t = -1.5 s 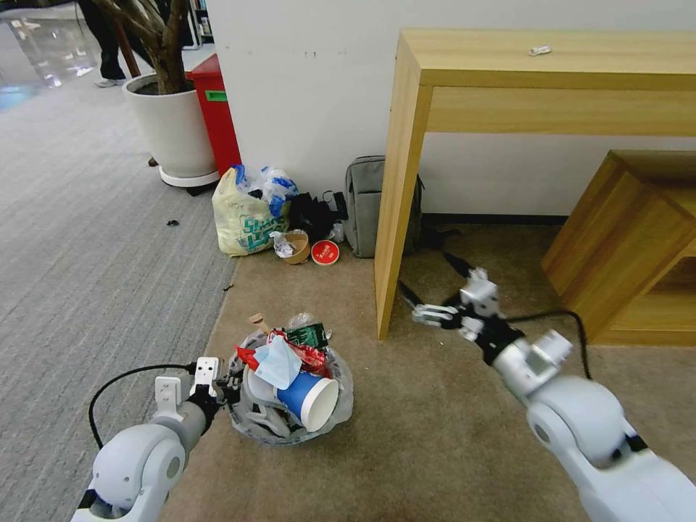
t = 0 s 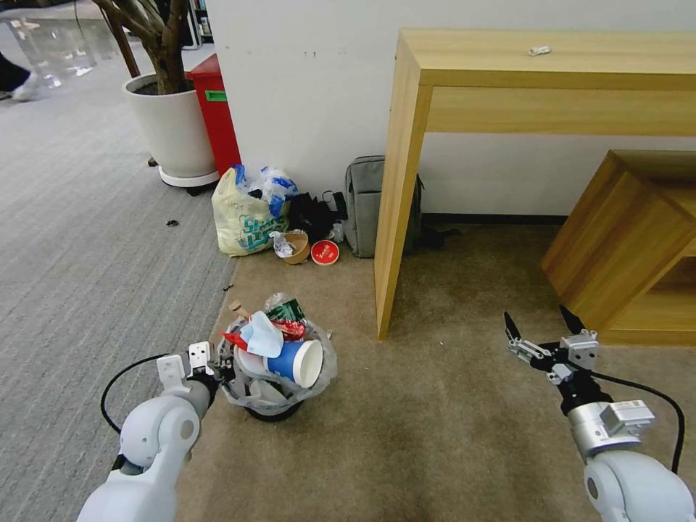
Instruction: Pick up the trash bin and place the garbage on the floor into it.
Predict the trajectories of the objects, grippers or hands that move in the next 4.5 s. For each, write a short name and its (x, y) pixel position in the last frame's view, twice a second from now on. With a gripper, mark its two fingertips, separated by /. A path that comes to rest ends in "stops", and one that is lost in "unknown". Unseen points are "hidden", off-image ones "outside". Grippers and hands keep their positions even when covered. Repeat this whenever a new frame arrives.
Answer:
robot's left gripper: (232, 360)/(232, 360) (235, 365)/(235, 365) (236, 363)/(236, 363) (229, 363)/(241, 360) (213, 367)/(249, 360) (198, 367)/(241, 358) (167, 358)/(212, 350) (139, 341)/(190, 334) (149, 362)/(203, 355) (151, 361)/(204, 355)
robot's right gripper: (562, 308)/(506, 315) (555, 305)/(501, 312) (544, 305)/(491, 312) (536, 305)/(484, 312) (534, 305)/(482, 312) (535, 306)/(483, 313) (546, 299)/(492, 305) (569, 319)/(507, 325) (583, 345)/(513, 351) (585, 347)/(514, 351)

